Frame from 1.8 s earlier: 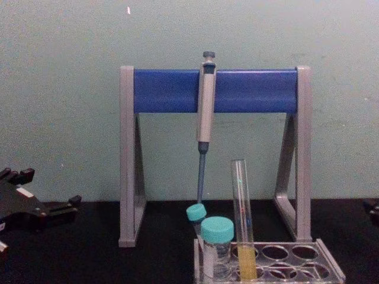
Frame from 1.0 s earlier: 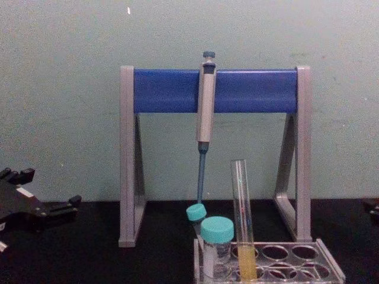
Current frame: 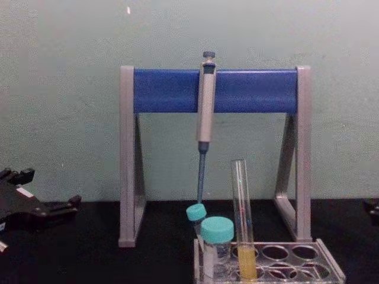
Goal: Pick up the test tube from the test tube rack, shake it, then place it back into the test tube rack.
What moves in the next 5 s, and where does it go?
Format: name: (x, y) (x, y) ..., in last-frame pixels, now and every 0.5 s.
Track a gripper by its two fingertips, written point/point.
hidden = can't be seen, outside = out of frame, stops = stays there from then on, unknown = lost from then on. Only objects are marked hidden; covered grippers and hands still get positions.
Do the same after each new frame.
robot's right gripper: (367, 203)/outside (367, 203)/outside (367, 203)/outside (368, 204)/outside (360, 222)/outside (308, 220)/(348, 199) (257, 214)/(295, 196) (233, 207)/(271, 191) (221, 210)/(258, 192) (218, 211)/(255, 193) (221, 210)/(253, 194)

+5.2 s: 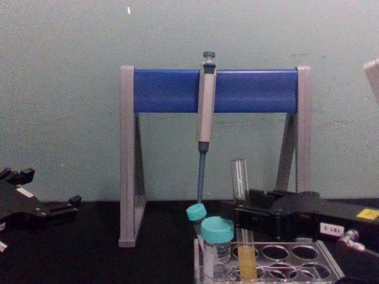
glass test tube with yellow liquid: (243, 224) (248, 223) (249, 222) (253, 213) (263, 175) (281, 142) (279, 138) (302, 139) (284, 140) (272, 139) (288, 131)
robot's right gripper: (223, 208)/(250, 195) (234, 203)/(243, 198) (236, 202)/(244, 198) (239, 186)/(248, 181) (249, 143)/(259, 138) (273, 103)/(283, 101) (270, 106)/(280, 103) (289, 102)/(299, 99) (282, 124)/(291, 121) (258, 97)/(268, 95) (279, 99)/(288, 96)

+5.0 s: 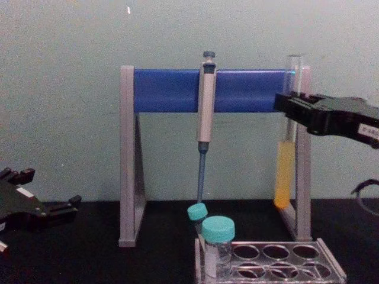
glass test tube with yellow liquid: (288, 131) (281, 150) (269, 139) (277, 128) (297, 138) (271, 150) (273, 139) (276, 128) (275, 131) (269, 157) (263, 178)
robot's right gripper: (279, 99)/(288, 96) (288, 123)/(297, 119) (252, 97)/(261, 95) (266, 94)/(275, 92) (294, 109)/(304, 106) (253, 105)/(262, 103) (263, 88)/(273, 86) (269, 89)/(279, 87) (269, 88)/(279, 86) (262, 117)/(272, 114) (251, 143)/(260, 139)

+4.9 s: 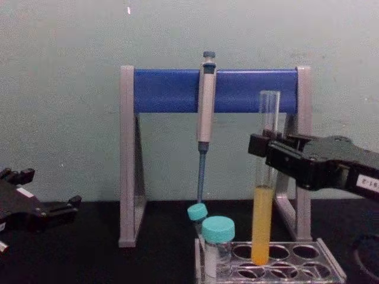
glass test tube with yellow liquid: (265, 177) (258, 183) (252, 193) (249, 210) (247, 216) (246, 219) (245, 223) (244, 224) stops
robot's right gripper: (253, 141)/(262, 137) (245, 148)/(254, 144) (240, 164)/(249, 160) (237, 184)/(246, 180) (235, 197)/(244, 192) (235, 203)/(244, 198) (234, 203)/(244, 197) (223, 207)/(251, 193) (219, 210)/(256, 191) (233, 140)/(271, 124) (339, 111)/outside

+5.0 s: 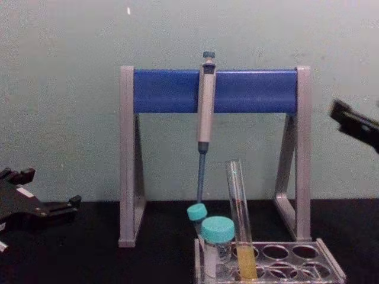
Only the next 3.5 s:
robot's right gripper: (339, 111)/outside (353, 227)/outside (346, 260)/outside (346, 257)/outside stops

